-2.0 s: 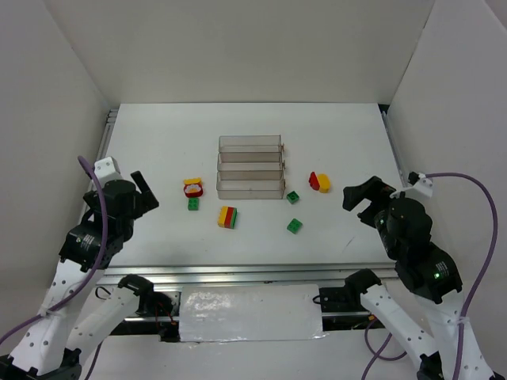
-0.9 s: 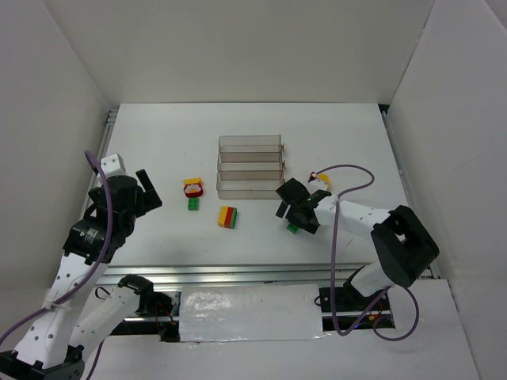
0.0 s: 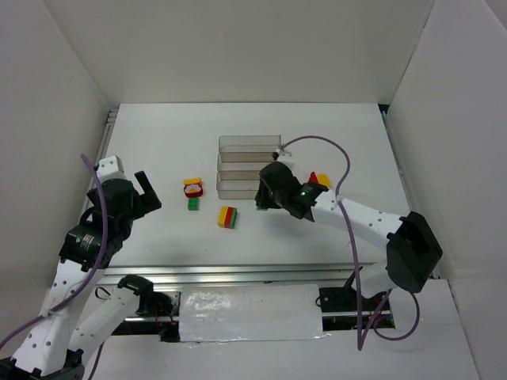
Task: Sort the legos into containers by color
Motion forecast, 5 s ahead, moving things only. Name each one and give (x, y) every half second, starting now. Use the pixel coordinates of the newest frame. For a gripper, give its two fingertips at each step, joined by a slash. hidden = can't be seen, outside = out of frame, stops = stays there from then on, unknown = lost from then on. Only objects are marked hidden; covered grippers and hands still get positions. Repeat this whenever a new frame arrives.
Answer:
small green brick: (262, 204) (234, 179) (238, 181) (238, 185) stops
robot's left gripper: (124, 202)/(153, 192) (125, 203)/(155, 192) (128, 202)/(157, 193) (128, 203)/(158, 193) (129, 201)/(158, 192) (132, 200)/(161, 191) stops
robot's right gripper: (257, 198)/(267, 199) (226, 173)/(235, 171) (233, 177)/(241, 174) (233, 179)/(253, 175) (270, 181)/(292, 175) (291, 186)/(313, 181) (291, 196)/(307, 192) (285, 201)/(300, 196) (288, 198)/(300, 195) stops

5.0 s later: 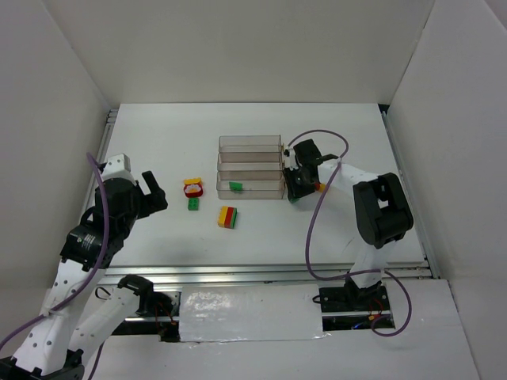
small green brick: (292, 197) hidden hidden (251, 184) stops
small green brick: (193, 204) (193, 204) (193, 204) (193, 204) (193, 204) (193, 204) (193, 204) (192, 204) hidden (233, 186) (231, 188)
robot's left gripper: (134, 199)/(163, 191) (133, 199)/(162, 191) (132, 200)/(161, 191) (132, 200)/(161, 191) (160, 205)/(185, 197) (176, 212)/(197, 206) (180, 210)/(199, 205) (188, 206)/(198, 205) (209, 176)/(219, 174) (226, 179)/(239, 177) (216, 179)/(241, 177)
robot's right gripper: (290, 199)/(298, 197) (291, 183)/(300, 182) (247, 172)/(256, 172) (238, 178)/(263, 178) (253, 170)/(280, 172) (264, 196)/(291, 195) (264, 197)/(291, 196) (264, 201)/(290, 199) (267, 200)/(294, 199) (276, 201)/(303, 201) (273, 203)/(300, 203)

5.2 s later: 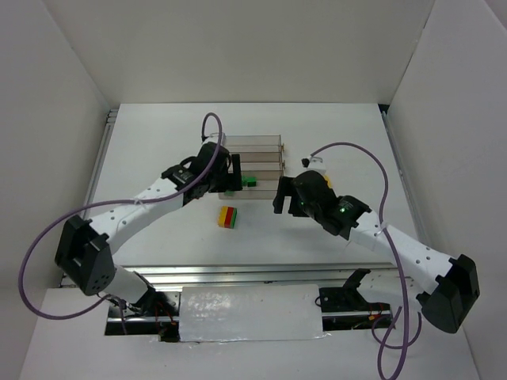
flat green brick: (234, 218) (234, 218) hidden hidden hidden (278, 240) (275, 242) (282, 249) (280, 250) (278, 252) (272, 245)
long red brick: (229, 217) (229, 217) hidden hidden hidden (273, 238) (268, 241) (273, 245) (275, 248) (273, 250) (266, 243)
long yellow brick: (223, 216) (223, 216) hidden hidden hidden hidden hidden (266, 241) (268, 243) (266, 244) (258, 239)
robot's left gripper: (214, 184)/(240, 182) (210, 217)/(236, 220) (214, 221)/(236, 224) (221, 218)/(237, 220) (255, 225)/(268, 238) (264, 231)/(276, 246) (257, 225)/(276, 248) (253, 232)/(269, 258) (262, 245)/(275, 268) (265, 245)/(271, 255) (266, 245)/(272, 254)
robot's right gripper: (275, 202)/(302, 204) (276, 203)/(301, 205) (275, 208)/(300, 210) (284, 202)/(309, 206) (281, 202)/(300, 208) (269, 227)/(280, 230) (265, 232)/(270, 232) (273, 237)/(274, 231) (274, 242)/(271, 233) (270, 245)/(267, 236) (267, 249)/(261, 227)

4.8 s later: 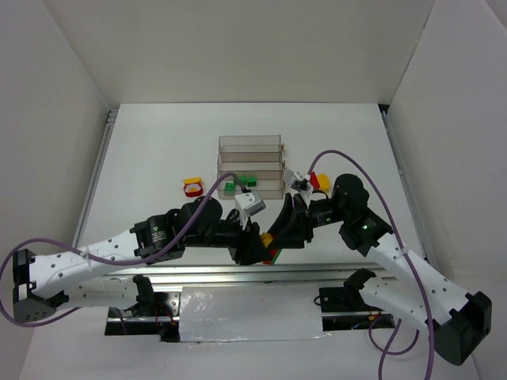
flat green brick: (276, 253) (263, 232) (265, 233) (263, 233) (260, 228) (267, 191) (271, 177) (272, 185) stops
long red brick: (271, 250) (258, 231) (259, 232) (257, 232) (249, 229) (226, 214) (214, 209) (216, 213) (225, 226) (236, 233) (239, 232)
long yellow brick: (264, 245) (249, 230) (250, 231) (248, 230) (240, 228) (219, 213) (206, 208) (208, 213) (216, 226) (226, 232) (230, 231)
robot's left gripper: (267, 247)/(273, 256) (252, 230)/(258, 238) (255, 230)/(260, 239) (253, 229)/(258, 237) (243, 225)/(248, 233) (223, 208)/(232, 213) (206, 208)/(216, 212) (210, 213)/(219, 217) (224, 225)/(229, 233) (236, 230)/(238, 240) (241, 232)/(242, 241)
robot's right gripper: (267, 245)/(264, 237) (266, 234)/(264, 218) (265, 231)/(261, 223) (262, 230)/(260, 223) (261, 232)/(258, 226) (260, 177)/(266, 176) (271, 170)/(279, 173) (260, 170)/(282, 177) (249, 191)/(256, 185) (251, 237)/(242, 218) (237, 230)/(233, 221)

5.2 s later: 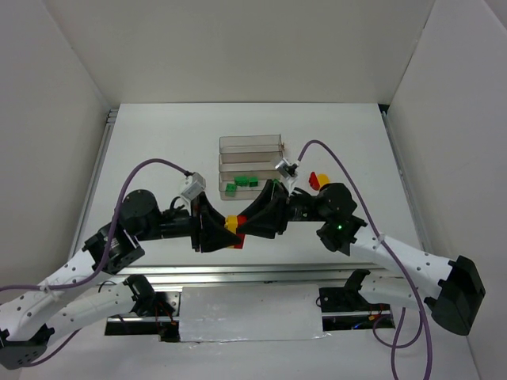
long red brick: (240, 232) (252, 227) (258, 178) (272, 161) (267, 164) (264, 168) stops
long yellow brick: (231, 231) (227, 231) (217, 217) (215, 222) (219, 226) (222, 235) (226, 242) (230, 242) (229, 238) (234, 216) (250, 168)
robot's left gripper: (240, 231)/(242, 240) (234, 230)/(237, 239) (220, 211)/(228, 217) (218, 223)/(226, 228) (222, 226)/(230, 232) (229, 233)/(233, 240) (236, 242)/(235, 253) (240, 241)/(240, 252) (240, 240)/(240, 250) (221, 211)/(239, 224) (177, 205)/(205, 204)
robot's right gripper: (236, 228)/(233, 220) (251, 224)/(249, 216) (261, 155)/(269, 157) (272, 152)/(280, 155) (260, 148)/(280, 154) (235, 169)/(249, 165) (245, 234)/(239, 213) (233, 241)/(230, 225) (228, 236)/(227, 227) (228, 211)/(231, 205) (245, 150)/(254, 150)

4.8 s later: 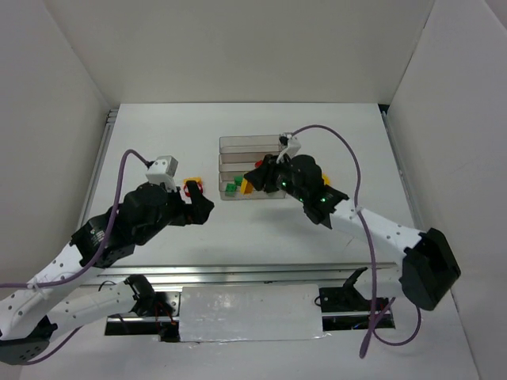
long yellow brick: (247, 184) (256, 132) (260, 135) (252, 150) stops
robot's left gripper: (185, 202)/(212, 203) (170, 213)/(199, 211) (168, 215)/(197, 211) (172, 208)/(200, 202) (171, 211)/(200, 210) (174, 215)/(202, 216) (177, 215)/(205, 217) (179, 215)/(207, 218) stops
robot's right gripper: (245, 175)/(253, 174) (254, 120)/(262, 121) (256, 125)/(265, 126) (248, 129)/(272, 130) (306, 160)/(329, 168) (305, 176)/(329, 182) (309, 175)/(333, 180) (309, 178)/(332, 182) (311, 183)/(327, 186) stops

